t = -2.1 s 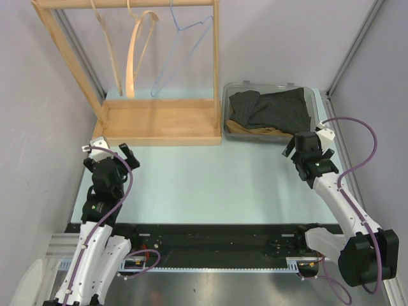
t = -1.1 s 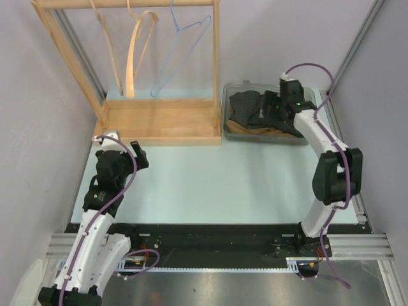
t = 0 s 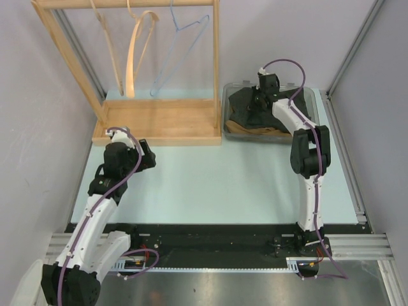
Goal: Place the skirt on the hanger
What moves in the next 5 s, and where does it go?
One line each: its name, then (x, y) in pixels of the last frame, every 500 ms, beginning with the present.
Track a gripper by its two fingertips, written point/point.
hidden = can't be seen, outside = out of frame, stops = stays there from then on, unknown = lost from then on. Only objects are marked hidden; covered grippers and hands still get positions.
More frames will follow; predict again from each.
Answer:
dark grey dotted skirt: (269, 110) (271, 104) (250, 105) (233, 171) (225, 176) stops
robot's left gripper: (133, 160)/(153, 155) (135, 157)/(154, 153) (130, 146)/(151, 144) (133, 154)/(153, 151) (143, 164)/(160, 160) (174, 178)/(186, 181) (212, 184)/(228, 189) (233, 187)/(249, 192) (228, 194)/(246, 200) (232, 191)/(249, 196) (233, 195)/(233, 195)
robot's right gripper: (248, 108)/(248, 108) (261, 82)/(261, 82) (273, 60)/(273, 60) (221, 125)/(221, 125) (194, 141)/(210, 136) (251, 164)/(271, 166) (266, 187)/(283, 193) (262, 199)/(278, 206) (262, 203)/(277, 211) (261, 202)/(275, 210) (264, 205)/(270, 208)

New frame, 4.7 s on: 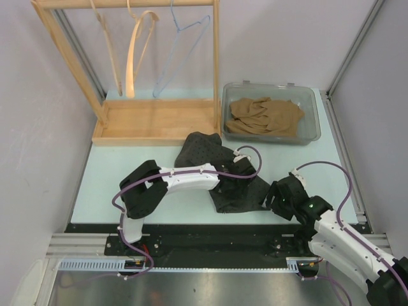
dark grey dotted skirt: (225, 175) (225, 174) (226, 162) (249, 154) (279, 147) (284, 145) (253, 170) (232, 178) stops
robot's left gripper: (231, 194)/(243, 197) (231, 193)/(231, 193) (209, 165)/(209, 165) (209, 151)/(209, 151) (249, 164)/(249, 164) (262, 187)/(262, 187) (210, 205)/(210, 205) (181, 209)/(198, 208) (172, 191)/(192, 188) (173, 201)/(190, 198) (187, 195)/(188, 195)
robot's right gripper: (261, 203)/(275, 211) (264, 205)/(265, 205) (272, 167)/(272, 167) (304, 108)/(304, 108) (327, 100)/(327, 100) (307, 85)/(307, 85) (218, 128)/(218, 128) (179, 132)/(190, 129) (192, 125)/(207, 122) (216, 165)/(228, 162) (217, 162)/(227, 160)

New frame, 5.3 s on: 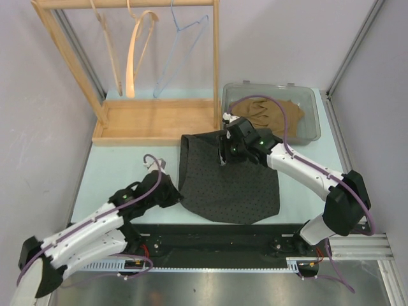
dark grey dotted skirt: (229, 178) (223, 186) stops
robot's left gripper: (182, 197)/(182, 197) (163, 217)/(177, 210) (163, 143)/(188, 141) (134, 66)/(162, 63) (119, 55)/(147, 51) (121, 59)/(146, 55) (112, 58)/(139, 54) (74, 59)/(100, 48) (95, 66)/(115, 58) (108, 64)/(108, 64) (102, 58)/(102, 58)
robot's right gripper: (218, 161)/(228, 159) (215, 161)/(226, 159) (217, 148)/(235, 146) (218, 146)/(234, 145) (216, 147)/(233, 146) (214, 148)/(231, 148) (212, 150)/(228, 150) stops

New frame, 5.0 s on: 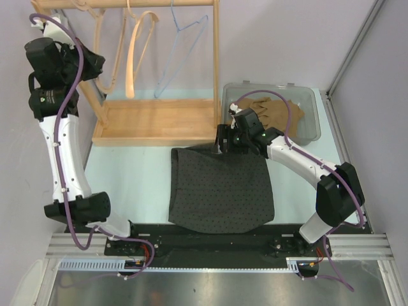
thin beige plastic hanger: (105, 43) (102, 88) (128, 143) (150, 153) (152, 153) (154, 152) (161, 153) (166, 154) (167, 154) (177, 157) (193, 178)
robot's left gripper: (102, 58)/(102, 58) (104, 113)/(104, 113) (127, 162)/(127, 162) (147, 173)/(147, 173) (142, 169)/(142, 169) (154, 170)/(154, 170) (159, 170)/(159, 170) (166, 170)/(166, 170) (165, 169)/(171, 168) (155, 161)/(175, 158) (166, 166)/(181, 164)
robot's right gripper: (213, 151)/(229, 151) (214, 149)/(233, 148) (215, 153)/(233, 152) (199, 152)/(218, 151) (160, 137)/(184, 135) (154, 143)/(177, 140) (154, 145)/(175, 141) (163, 143)/(167, 143) (162, 141)/(162, 141) (176, 145)/(176, 145) (193, 174)/(193, 174)

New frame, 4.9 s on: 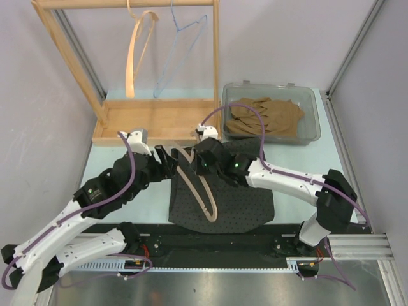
thin beige plastic hanger: (194, 175) (191, 187) (181, 196) (176, 200) (173, 202) (178, 196) (183, 191) (191, 182) stops
robot's left gripper: (161, 163)/(178, 161) (172, 178)/(184, 177) (172, 191)/(181, 189) (170, 202)/(179, 199) (167, 211)/(180, 207) (176, 206)/(176, 206) (176, 199)/(176, 199) (175, 206)/(175, 206) (167, 197)/(185, 190) (168, 186)/(184, 179) (175, 184)/(176, 184)
robot's right gripper: (192, 165)/(192, 165) (189, 179)/(189, 179) (185, 188)/(185, 188) (179, 191)/(179, 191) (178, 195)/(178, 195) (180, 192)/(180, 192) (188, 182)/(188, 182) (195, 174)/(195, 174) stops

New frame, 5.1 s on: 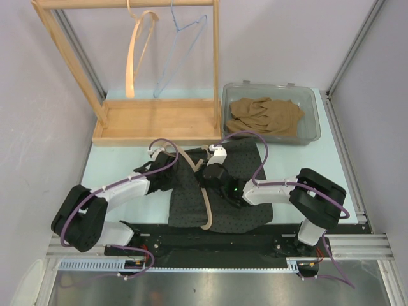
dark grey dotted skirt: (220, 187) (218, 187) (208, 187) (203, 187) (204, 187) (205, 186) (201, 182) (198, 185) (197, 191) (202, 193) (208, 193)
thin beige plastic hanger: (193, 181) (197, 182) (205, 182) (209, 183) (210, 183) (210, 182) (209, 182) (210, 182) (210, 182) (215, 176) (219, 172)
robot's left gripper: (176, 184)/(176, 184) (171, 181)/(171, 181) (160, 188)/(160, 188) (151, 191)/(161, 186) (159, 208)/(175, 198) (173, 202)/(173, 202) (169, 182)/(169, 182) (158, 198)/(169, 192) (160, 181)/(176, 175) (167, 163)/(180, 163) (166, 156)/(178, 158)
robot's right gripper: (197, 173)/(197, 173) (201, 172)/(201, 172) (209, 172)/(209, 172) (214, 174)/(214, 174) (215, 174)/(215, 174) (215, 173)/(215, 173) (212, 174)/(212, 174) (213, 171)/(213, 171) (206, 175)/(206, 175) (212, 167)/(212, 167) (213, 165)/(213, 165)

